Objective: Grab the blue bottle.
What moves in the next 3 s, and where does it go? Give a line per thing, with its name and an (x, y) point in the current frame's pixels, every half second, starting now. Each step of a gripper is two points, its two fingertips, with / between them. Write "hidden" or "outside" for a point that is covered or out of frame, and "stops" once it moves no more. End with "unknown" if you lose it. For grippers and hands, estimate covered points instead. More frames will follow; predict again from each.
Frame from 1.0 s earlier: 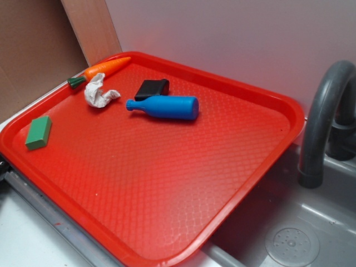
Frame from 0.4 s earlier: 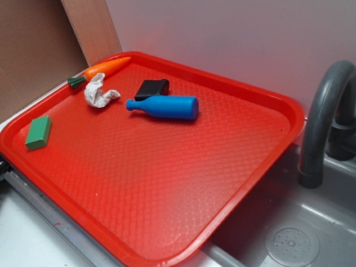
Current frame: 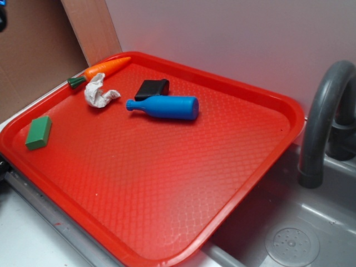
blue plastic bottle: (167, 107) (167, 107) (167, 107) (167, 107) (167, 107) (166, 105) (151, 93)
robot's right gripper: outside outside/(37, 17) (98, 18)/(90, 36) (139, 40)/(133, 60) (157, 67)/(152, 88) (162, 80)/(157, 101) (150, 75)/(151, 91)

